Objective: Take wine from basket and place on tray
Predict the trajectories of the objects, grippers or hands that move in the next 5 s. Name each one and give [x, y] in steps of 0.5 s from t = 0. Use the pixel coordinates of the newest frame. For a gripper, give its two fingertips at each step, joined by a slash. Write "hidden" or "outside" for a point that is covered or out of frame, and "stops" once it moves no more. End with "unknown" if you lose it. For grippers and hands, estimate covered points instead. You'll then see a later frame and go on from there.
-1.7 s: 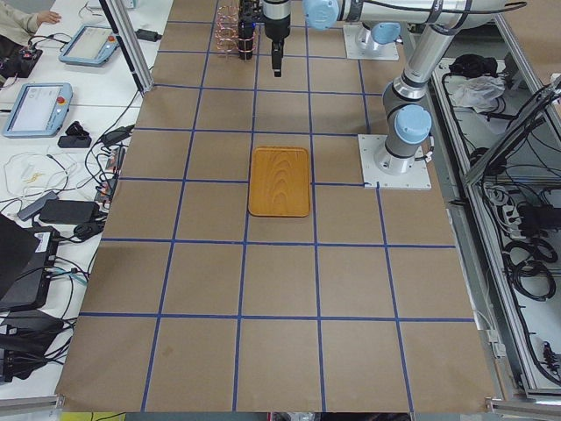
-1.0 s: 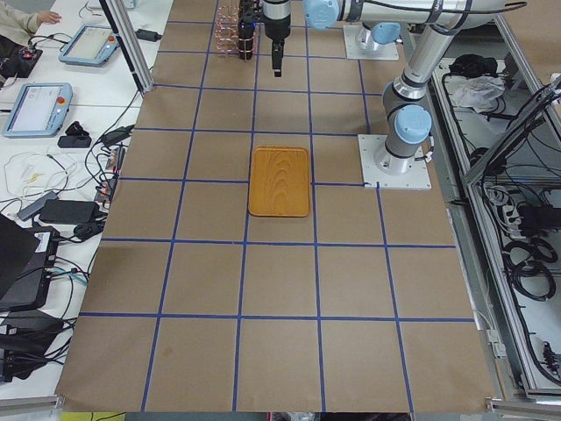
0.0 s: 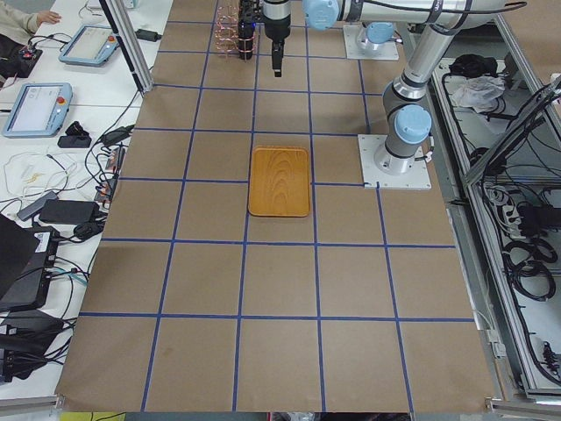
dark wine bottle: [247, 29] [247, 29] [247, 29] [247, 29] [247, 22] [247, 13] hidden hidden [276, 62] [274, 75] [272, 84]
left gripper (farther arm): [248, 4]/[248, 1] [247, 8]/[247, 4] [247, 9]/[247, 6] [247, 9]/[247, 6] outside outside outside [273, 19]/[273, 16] [276, 40]/[276, 37] [275, 53]/[275, 50] [272, 62]/[272, 58]

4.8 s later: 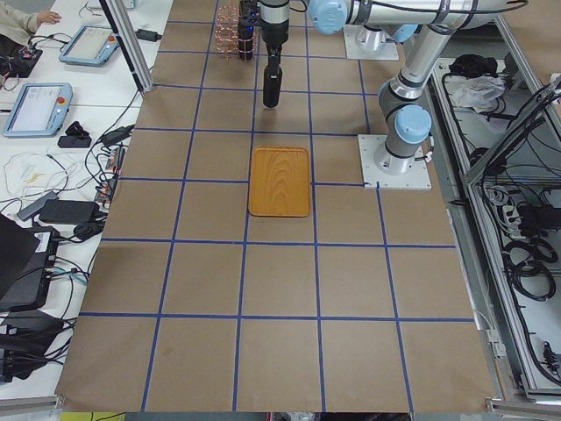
right gripper (nearer arm): [273, 82]/[273, 76] [274, 83]/[274, 77] [274, 83]/[274, 77] [274, 83]/[274, 76] [274, 82]/[274, 75] [274, 78]/[274, 72] [270, 65]/[270, 59] [268, 61]/[268, 54] [267, 66]/[267, 60] stops
left gripper (farther arm): [273, 61]/[273, 58] [270, 64]/[270, 59] [267, 66]/[267, 61] [267, 60]/[267, 54] [269, 50]/[269, 45] [270, 38]/[270, 33] [271, 18]/[271, 12] [272, 7]/[272, 2] outside outside outside

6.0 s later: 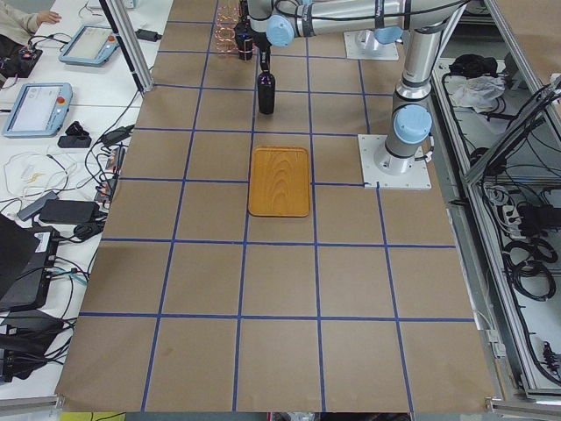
dark wine bottle: [266, 89] [261, 89] [259, 96] [265, 119] [272, 142] [277, 161] [278, 162] stops
right gripper (nearer arm): [265, 68]/[265, 64] [259, 68]/[259, 64] [257, 75]/[257, 70] [263, 99]/[263, 95] [270, 123]/[270, 119] [275, 143]/[275, 139] [275, 146]/[276, 140] [273, 148]/[276, 141] [270, 146]/[275, 138] [269, 116]/[271, 109] [270, 86]/[270, 79]

